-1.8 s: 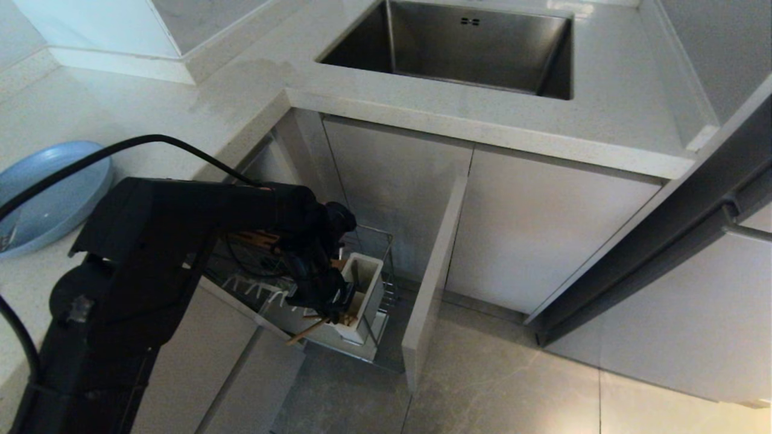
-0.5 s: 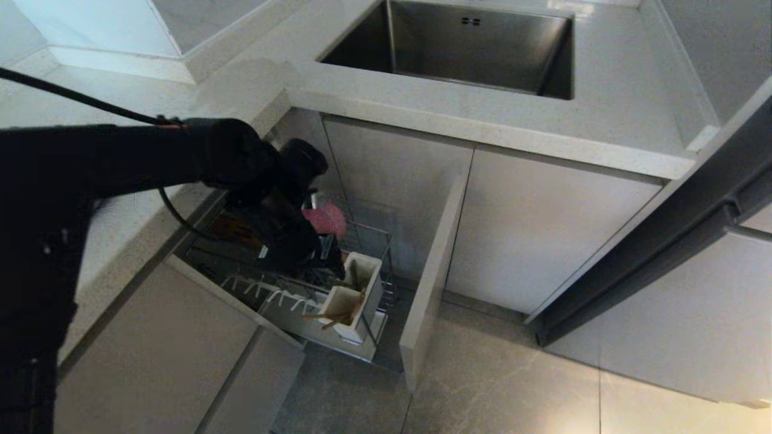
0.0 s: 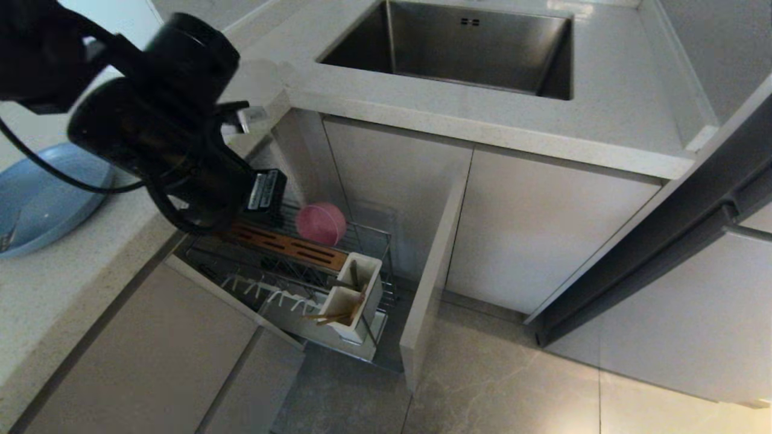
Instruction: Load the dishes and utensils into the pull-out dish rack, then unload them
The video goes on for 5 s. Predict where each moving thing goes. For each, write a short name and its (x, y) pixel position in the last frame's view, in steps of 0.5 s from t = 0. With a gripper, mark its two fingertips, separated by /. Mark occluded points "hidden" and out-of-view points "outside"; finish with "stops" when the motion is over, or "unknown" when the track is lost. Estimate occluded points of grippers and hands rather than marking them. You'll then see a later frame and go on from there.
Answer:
robot's left gripper: (275, 222)/(277, 222) (135, 135)/(137, 135) outside outside outside outside outside outside outside outside outside

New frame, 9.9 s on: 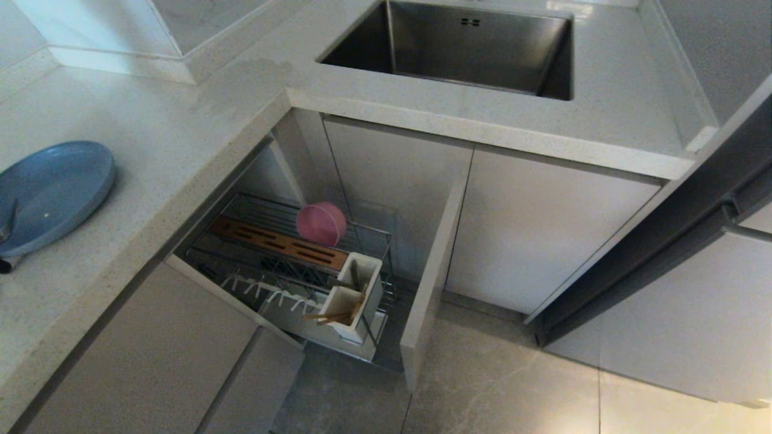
metal fork: (2, 234) (1, 223) (0, 212) hidden (15, 165) (75, 236) (139, 270) (187, 275) (232, 281) (260, 293) (279, 304)
robot's left gripper: outside outside outside outside (4, 207)/(5, 208) (95, 233)/(97, 233) (165, 270)/(166, 271) (203, 275)/(204, 275) (247, 279)/(248, 280) (280, 288)/(281, 288) (291, 303)/(292, 303)

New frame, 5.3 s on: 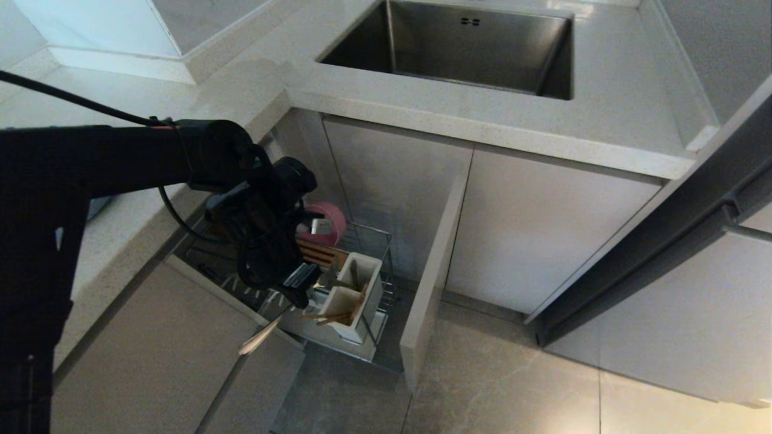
metal fork: (289, 310) (295, 317) (300, 316) (310, 302) (327, 271) (329, 243) (335, 233) (340, 225) (347, 235) (353, 250) (357, 259)
robot's left gripper: (300, 306)/(301, 306) (304, 316)/(305, 316) (306, 321)/(307, 322) (321, 292)/(322, 292) (332, 262)/(333, 262) (330, 232)/(331, 232) (330, 225)/(331, 225) (332, 218)/(333, 217) (328, 211)/(329, 211) (338, 220)/(339, 220) (341, 228)/(342, 227)

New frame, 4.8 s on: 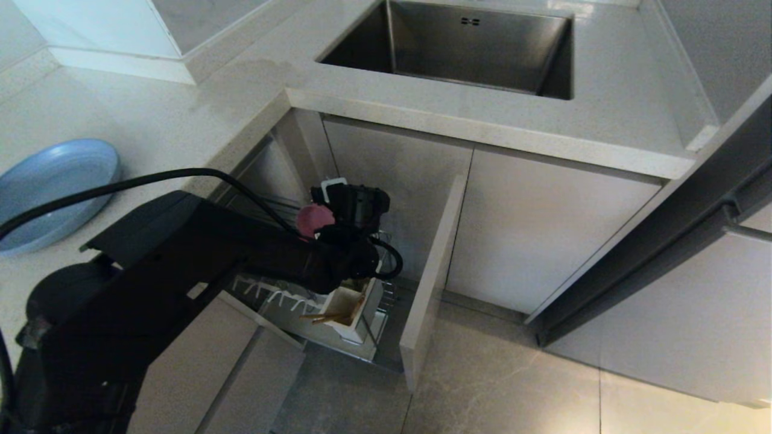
robot's left gripper: (342, 225)/(343, 224) (340, 233)/(341, 233) (345, 242)/(346, 242) (345, 246)/(346, 246) (343, 252)/(344, 252) (336, 255)/(353, 249) (323, 246)/(360, 232) (308, 206)/(338, 195) (297, 136)/(298, 135) (143, 69)/(145, 69) (99, 141)/(101, 141)

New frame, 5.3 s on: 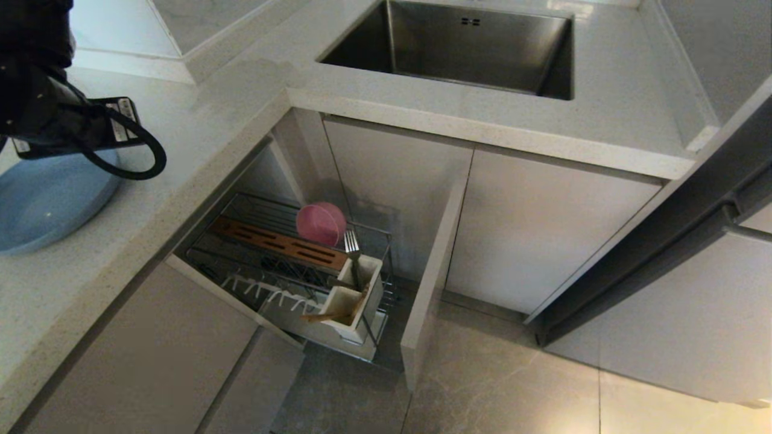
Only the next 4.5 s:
blue plate: (47, 195) (47, 195) (47, 195) (47, 195) (47, 195) (40, 197) (30, 176) (24, 142) (24, 68) (95, 70)
robot's left gripper: (93, 138)/(113, 136) (65, 146)/(132, 137) (65, 161)/(144, 146) (62, 169)/(144, 149) (62, 173)/(141, 152) (99, 161)/(101, 160) (94, 155)/(96, 154) (58, 77)/(60, 76) outside outside

